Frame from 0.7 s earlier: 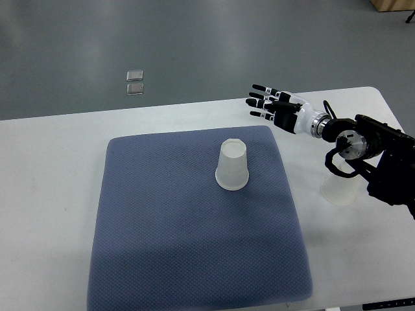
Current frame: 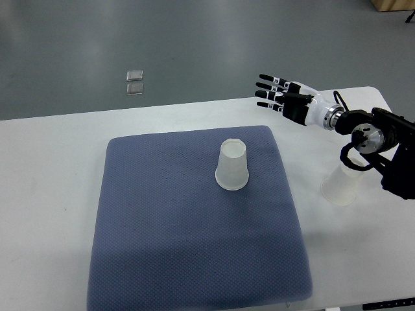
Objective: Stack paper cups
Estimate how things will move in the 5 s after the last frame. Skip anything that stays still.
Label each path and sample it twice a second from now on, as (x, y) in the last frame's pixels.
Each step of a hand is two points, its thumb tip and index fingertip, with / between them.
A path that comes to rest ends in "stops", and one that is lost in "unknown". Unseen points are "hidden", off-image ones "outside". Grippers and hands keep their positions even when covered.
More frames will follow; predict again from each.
white paper cup: (343, 183) (343, 183) (343, 183) (343, 183) (343, 183) (343, 183) (343, 183) (343, 183) (343, 183) (342, 183) (327, 161)
five-fingered robot hand: (257, 94)/(260, 76) (292, 105)/(291, 81) (328, 115)/(322, 86) (355, 130)/(344, 96) (353, 160)/(327, 123) (353, 173)/(325, 135) (354, 181)/(326, 144) (356, 190)/(328, 152) (355, 191)/(329, 159) (352, 189)/(329, 166) (335, 166)/(315, 147)

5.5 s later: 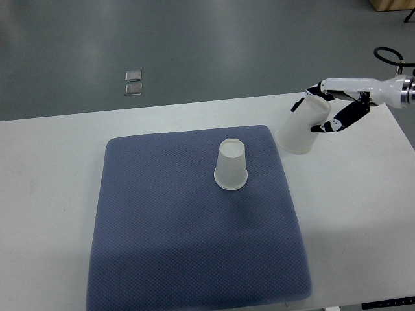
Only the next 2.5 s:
white paper cup: (302, 126) (251, 118) (236, 128) (233, 153) (232, 161) (231, 161)
five-fingered robot hand: (311, 130)/(292, 110) (261, 122)/(239, 103) (246, 132)/(225, 114) (248, 153)/(215, 120) (253, 135)/(232, 97) (257, 97)/(257, 75)

